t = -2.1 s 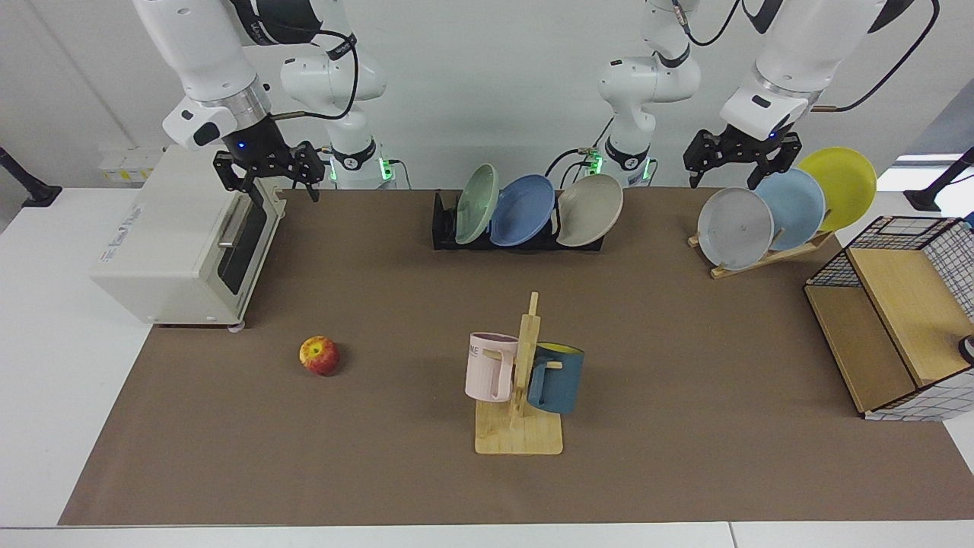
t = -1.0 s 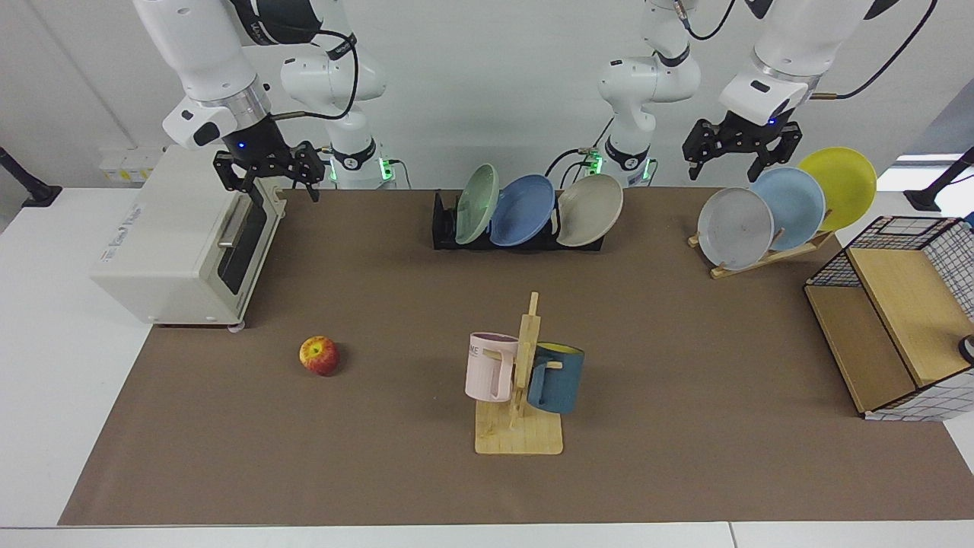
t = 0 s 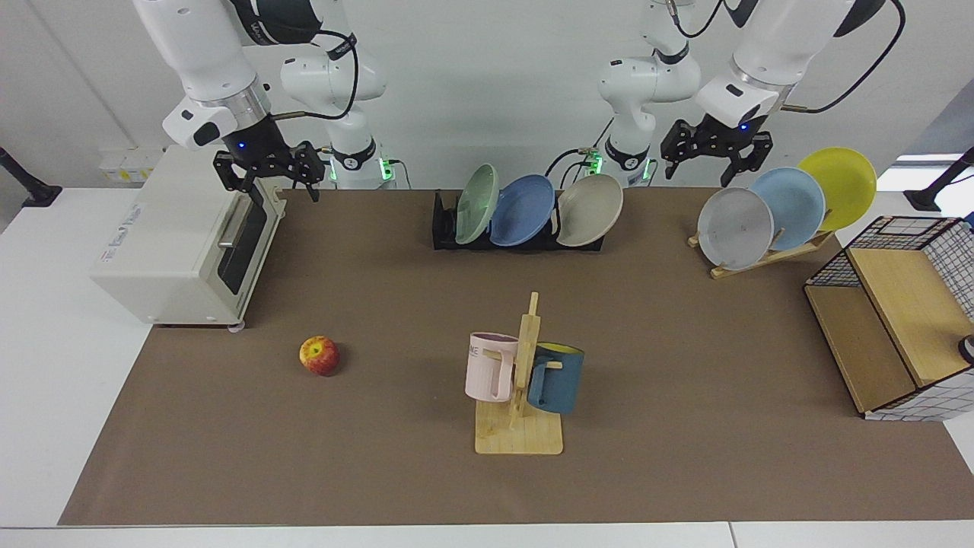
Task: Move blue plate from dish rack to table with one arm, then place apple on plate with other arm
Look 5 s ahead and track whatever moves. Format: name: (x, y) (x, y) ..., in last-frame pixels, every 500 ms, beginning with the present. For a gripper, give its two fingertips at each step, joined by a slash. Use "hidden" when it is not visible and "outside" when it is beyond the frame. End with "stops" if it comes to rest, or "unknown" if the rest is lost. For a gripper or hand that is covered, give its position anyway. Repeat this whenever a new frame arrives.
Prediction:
blue plate: (522, 210) (522, 210) (522, 210) (521, 210) (524, 210) (548, 213) (568, 241) (567, 286) (535, 298) (516, 305) (508, 309)
robot's left gripper: (672, 177)/(724, 184) (587, 186)/(629, 201) (539, 194)/(575, 209) (523, 199)/(551, 211) (531, 204)/(536, 206) (563, 203)/(568, 205) (583, 234)/(587, 235) (584, 281)/(587, 283) (550, 294)/(554, 296) (536, 291)/(554, 301) (540, 282)/(568, 294)

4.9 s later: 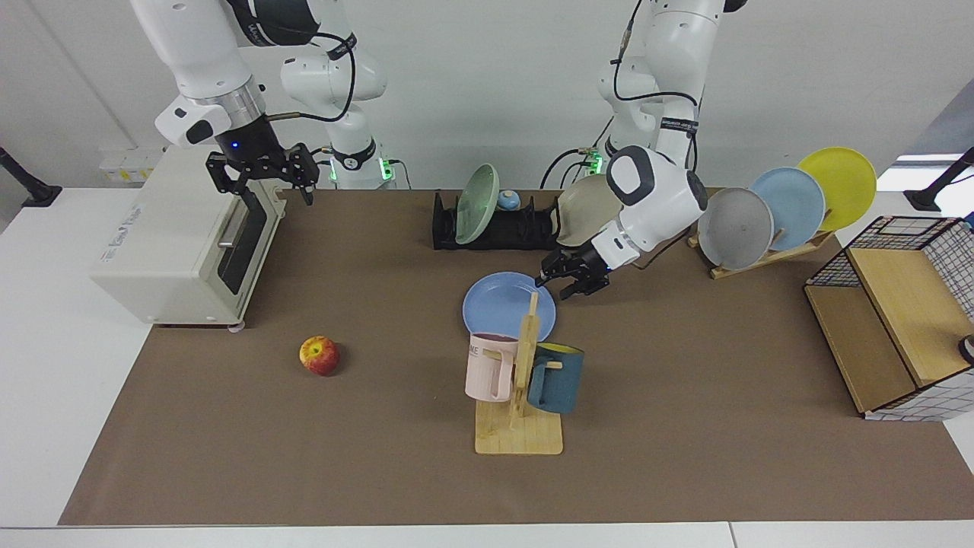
red and yellow apple: (318, 355) (318, 355) (318, 355) (318, 355) (318, 355) (318, 355) (315, 352) (347, 319) (432, 280) (522, 273) (513, 295)
robot's left gripper: (536, 287)/(558, 298) (561, 265)/(594, 275) (603, 234)/(647, 242) (665, 197)/(720, 201) (687, 188)/(743, 191) (694, 189)/(750, 190) (701, 181)/(757, 182) stops
robot's right gripper: (258, 209)/(310, 203) (240, 225)/(294, 222) (264, 291)/(314, 287) (284, 344)/(331, 339) (293, 358)/(338, 352) (297, 364)/(341, 358) (301, 367)/(336, 362) (311, 328)/(349, 325) (429, 274)/(465, 272) (506, 282)/(538, 279) (498, 302)/(529, 301)

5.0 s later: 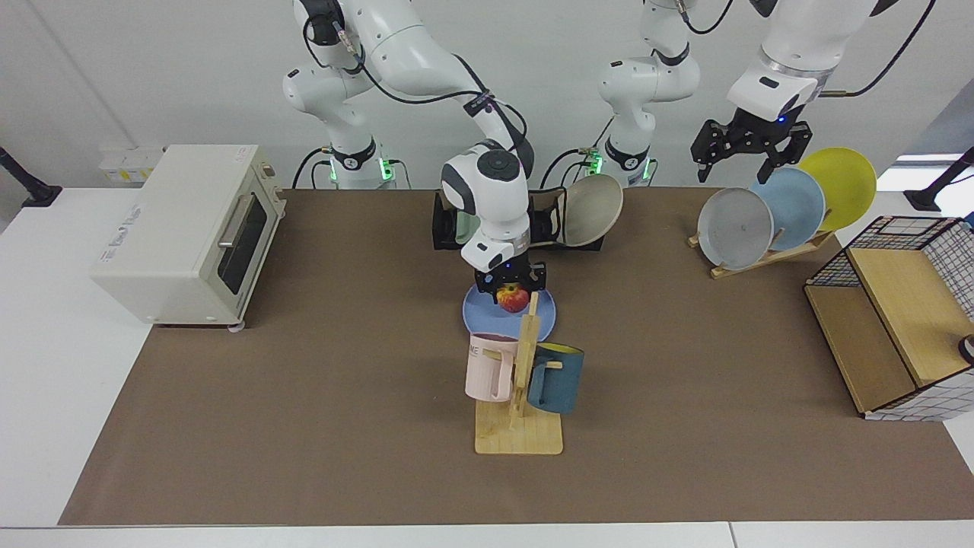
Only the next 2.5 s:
robot's right gripper: (498, 302)/(529, 301) (493, 306)/(524, 305) (478, 304)/(520, 304) (338, 262)/(387, 263) (246, 231)/(297, 228) (247, 230)/(300, 227)

